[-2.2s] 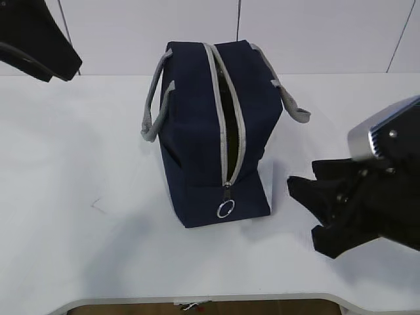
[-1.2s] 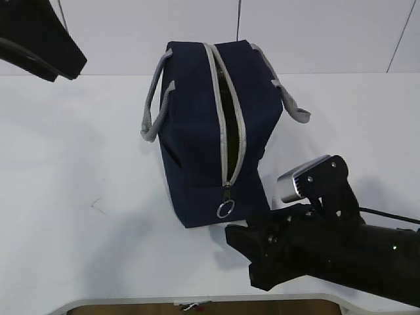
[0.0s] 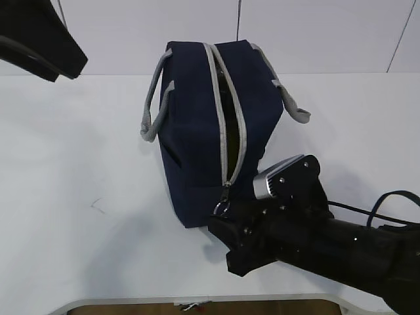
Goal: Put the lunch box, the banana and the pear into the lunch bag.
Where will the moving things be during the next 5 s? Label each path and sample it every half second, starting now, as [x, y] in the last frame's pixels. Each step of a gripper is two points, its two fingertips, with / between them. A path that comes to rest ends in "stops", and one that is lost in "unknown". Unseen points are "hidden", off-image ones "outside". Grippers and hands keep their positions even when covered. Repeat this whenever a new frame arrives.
navy lunch bag with grey handles: [216, 129] [216, 129] [216, 129] [216, 129] [216, 129] [216, 129] [216, 129] [216, 129] [216, 129] [209, 126] [201, 123]
robot's left gripper: [58, 71]/[78, 68] [59, 71]/[78, 68] [63, 70]/[81, 66] [64, 70]/[82, 66] [64, 70]/[82, 66] [64, 70]/[82, 66] [64, 70]/[82, 66] [64, 65]/[81, 61] [62, 65]/[79, 61] [56, 114]/[74, 113] [61, 166]/[75, 172]
robot's right gripper: [212, 223]/[233, 209] [207, 224]/[227, 209] [207, 225]/[225, 211] [216, 220]/[228, 212] [221, 222]/[232, 216] [225, 219]/[231, 216] [223, 214]/[229, 211] [228, 214]/[228, 214] [232, 213]/[233, 212] [228, 162]/[229, 161] [197, 69]/[198, 69]

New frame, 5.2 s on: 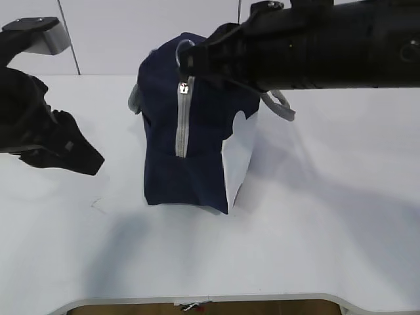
navy lunch bag with grey handles: [199, 122] [191, 125] [190, 127] [185, 128] [180, 128] [170, 132] [159, 141] [150, 150] [141, 153] [135, 155] [131, 158]
robot's left gripper: [82, 162]/[96, 168] [123, 143]/[144, 151] [144, 148]/[152, 151] [133, 156]/[134, 157] [113, 154]/[113, 154] [79, 153]/[79, 153] [63, 149]/[63, 149] [57, 168]/[57, 168] [56, 174]/[56, 175] [50, 176]/[51, 176] [45, 175]/[45, 175]
robot's right gripper: [186, 62]/[186, 62] [172, 52]/[172, 52] [170, 55]/[171, 55] [174, 55]/[175, 55] [189, 43]/[190, 43] [202, 24]/[203, 23] [211, 51]/[212, 51] [196, 43]/[196, 42] [170, 40]/[171, 40] [198, 34]/[199, 34] [179, 39]/[180, 39]

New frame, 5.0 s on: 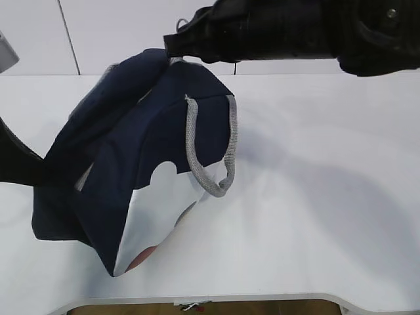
navy lunch bag with grey handles: [131, 158] [128, 163] [123, 171] [119, 178] [117, 179] [118, 179] [102, 171] [98, 173] [93, 175] [89, 178] [83, 180]
robot's left gripper: [45, 175]/[45, 175] [46, 187]/[46, 187] [52, 197]/[52, 198] [37, 163]/[54, 173] [45, 124]/[66, 130] [69, 132]/[73, 133] [47, 116]/[47, 116] [35, 126]/[35, 127] [14, 122]/[14, 123] [10, 121]/[10, 122] [3, 120]/[8, 125]
robot's right gripper: [185, 39]/[186, 38] [163, 36]/[164, 36] [162, 38]/[163, 37] [146, 51]/[147, 51] [141, 55]/[142, 55] [137, 58]/[138, 58] [139, 56]/[140, 56] [168, 42]/[168, 42] [182, 63]/[183, 63] [191, 94]/[192, 94] [179, 89]/[179, 89]

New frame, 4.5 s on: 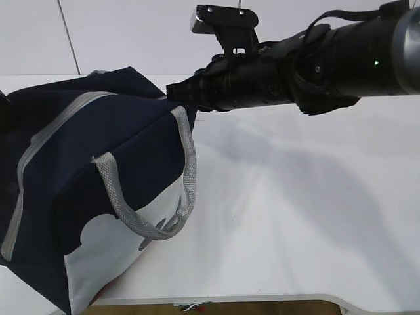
navy lunch bag with grey handles: [89, 178] [82, 180] [77, 183] [73, 185] [73, 183] [72, 144] [71, 144] [71, 145] [71, 150] stops
robot's left gripper: [9, 121]/[10, 122] [3, 119]/[9, 125] [3, 57]/[22, 67] [64, 69]/[83, 76] [87, 91]/[93, 94] [86, 54]/[87, 55] [85, 51]/[86, 51] [87, 55]/[88, 55] [91, 67]/[92, 68] [90, 71]/[91, 72] [88, 71]/[91, 72]
robot's right gripper: [191, 94]/[191, 94] [178, 88]/[179, 88] [175, 88]/[176, 88] [171, 83]/[171, 83] [170, 83]/[171, 83] [173, 95]/[174, 95] [174, 115]/[174, 115] [170, 114]/[178, 113] [160, 85]/[183, 80] [142, 72]/[167, 65] [131, 59]/[156, 51]

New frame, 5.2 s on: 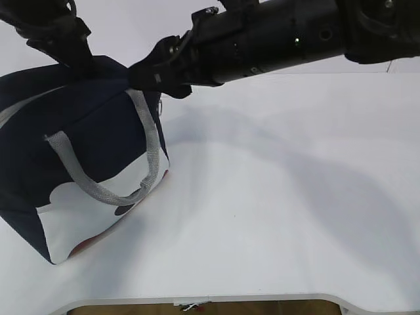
robot's left gripper: [86, 70]/[92, 73] [72, 53]/[89, 57] outside outside outside stops
robot's right gripper: [133, 77]/[157, 66] [135, 101]/[158, 88] [129, 119]/[151, 103] [126, 124]/[147, 107] [126, 124]/[147, 108] [125, 125]/[146, 110] [124, 127]/[145, 111] stops

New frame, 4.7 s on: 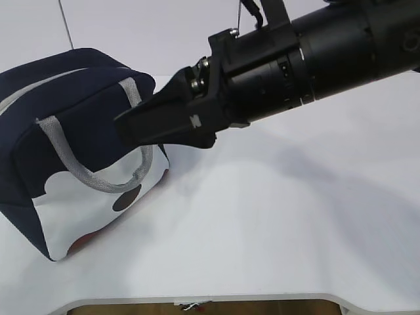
robot's right gripper: [123, 129]/[144, 113] [123, 129]/[144, 113] [125, 124]/[147, 109] [162, 118]/[185, 103] [224, 138]/[247, 117] [333, 194]/[350, 157] outside outside outside stops

